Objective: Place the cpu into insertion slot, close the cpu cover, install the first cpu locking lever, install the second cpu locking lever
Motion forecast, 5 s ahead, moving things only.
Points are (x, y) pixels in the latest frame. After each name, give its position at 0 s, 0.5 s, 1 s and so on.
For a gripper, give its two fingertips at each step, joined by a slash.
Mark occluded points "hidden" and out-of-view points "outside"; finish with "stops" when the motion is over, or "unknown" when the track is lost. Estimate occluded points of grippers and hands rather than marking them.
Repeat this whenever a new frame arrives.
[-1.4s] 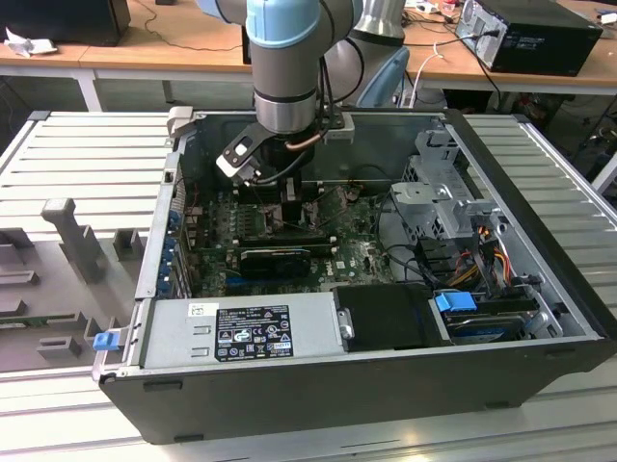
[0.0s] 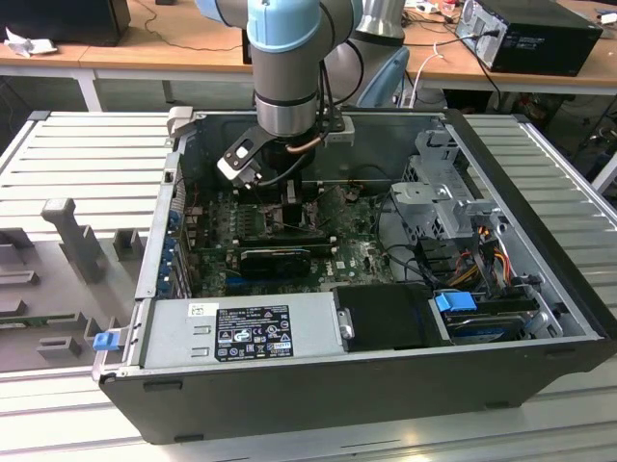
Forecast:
gripper: (292, 233)/(290, 214) (292, 234)/(290, 212) (292, 232)/(290, 210) (292, 229)/(290, 206) (292, 219)/(291, 210) (291, 212)/(291, 211) (294, 205)/(294, 205) (297, 205)/(297, 205) stops

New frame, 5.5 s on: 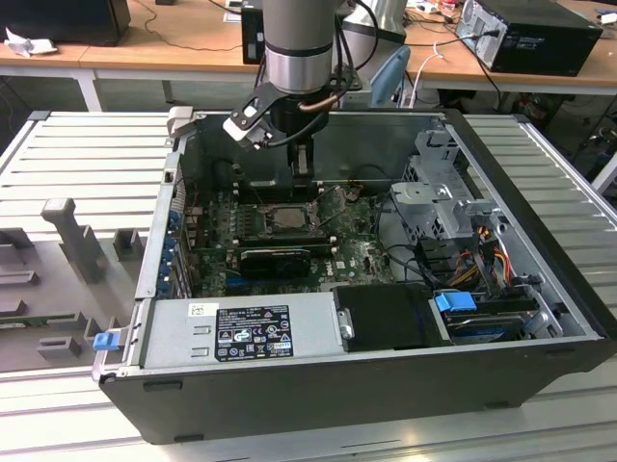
gripper: (300, 199)/(300, 199) (301, 196)/(300, 196) (308, 196)/(308, 196) (322, 196)/(322, 195) (330, 195)/(330, 195) (340, 195)/(340, 195) (350, 195)/(350, 195) (359, 199)/(359, 199) (355, 202)/(355, 202) (352, 202)/(351, 202) (350, 202)/(350, 202)

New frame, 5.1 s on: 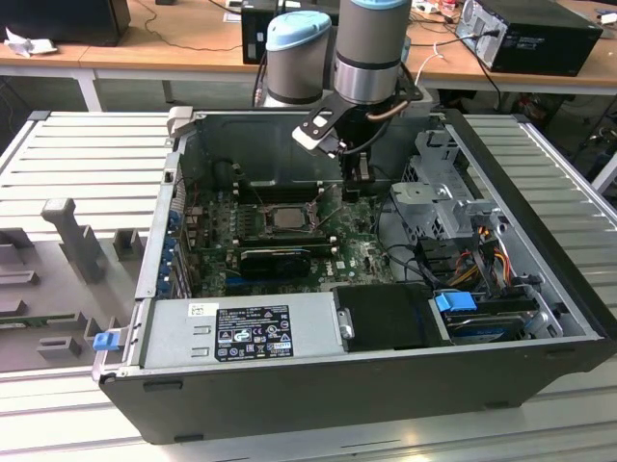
metal CPU socket cover: (329, 204) (328, 203) (326, 203) (324, 202) (322, 202) (319, 202) (315, 202) (312, 202) (306, 207) (299, 212) (292, 217)
gripper: (350, 202)/(350, 202) (348, 202)/(348, 202) (346, 202)/(346, 202) (343, 202)/(343, 202) (341, 203)/(341, 202) (337, 203)/(337, 202) (333, 203)/(333, 203) (327, 203)/(327, 203) (319, 203)/(319, 203) (313, 205)/(313, 205) (311, 211)/(311, 211)

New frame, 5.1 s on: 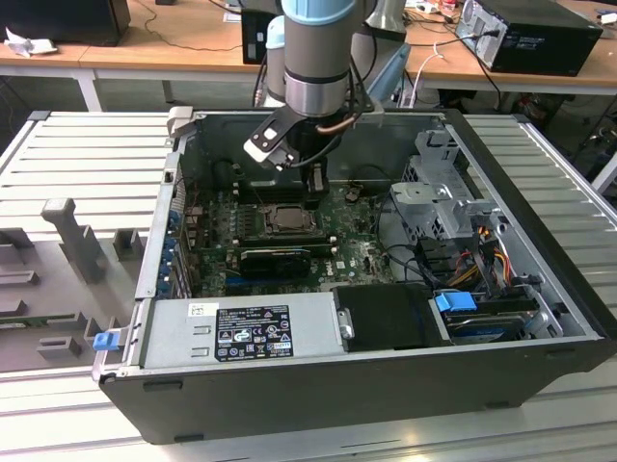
gripper: (311, 211)/(311, 211) (301, 212)/(301, 212) (294, 213)/(294, 212) stops

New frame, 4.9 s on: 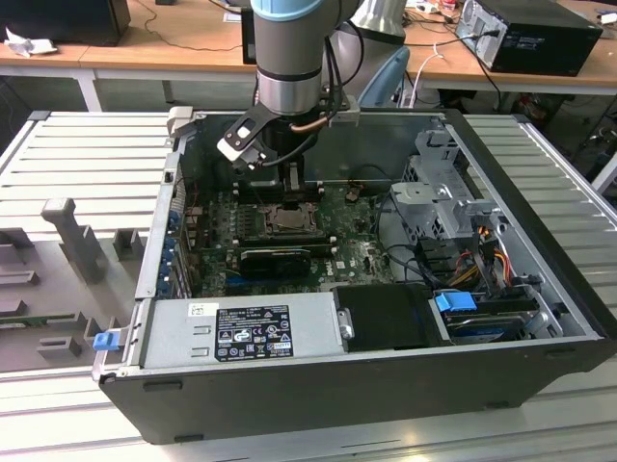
gripper: (291, 211)/(291, 211) (291, 211)/(291, 211) (291, 209)/(291, 209) (291, 205)/(291, 205) (292, 198)/(292, 198) (292, 191)/(292, 191) stops

